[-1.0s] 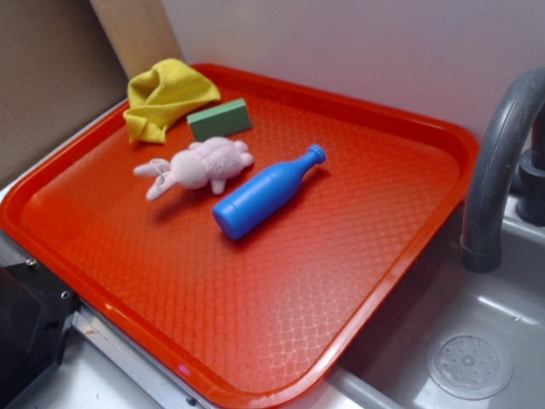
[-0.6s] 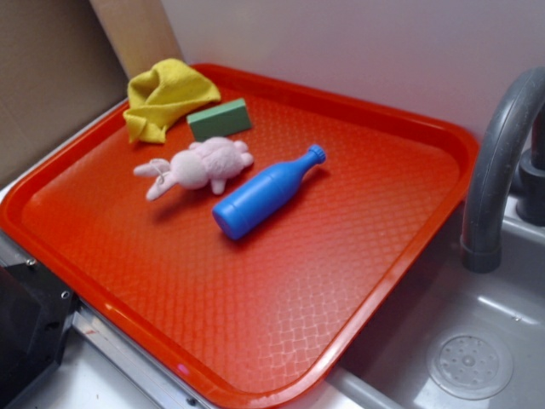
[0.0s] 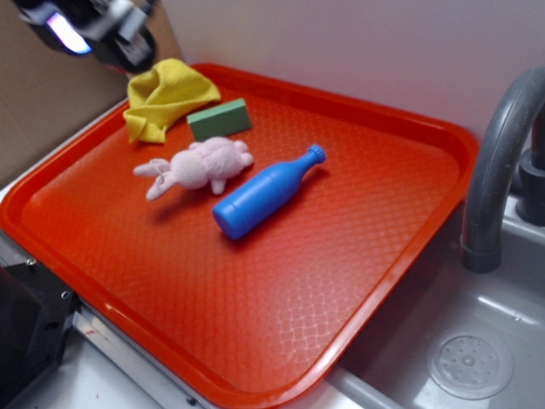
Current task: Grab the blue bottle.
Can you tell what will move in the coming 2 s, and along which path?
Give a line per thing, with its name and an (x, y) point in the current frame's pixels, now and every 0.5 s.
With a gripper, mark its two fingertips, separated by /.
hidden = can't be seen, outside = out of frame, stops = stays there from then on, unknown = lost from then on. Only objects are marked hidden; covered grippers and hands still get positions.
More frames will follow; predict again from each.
blue plastic bottle: (265, 194) (265, 194) (267, 198) (266, 198) (225, 118)
black robot gripper: (75, 51)/(128, 70) (185, 135)/(236, 169) (225, 208)/(271, 256) (228, 215)/(268, 260) (187, 141)/(230, 180)

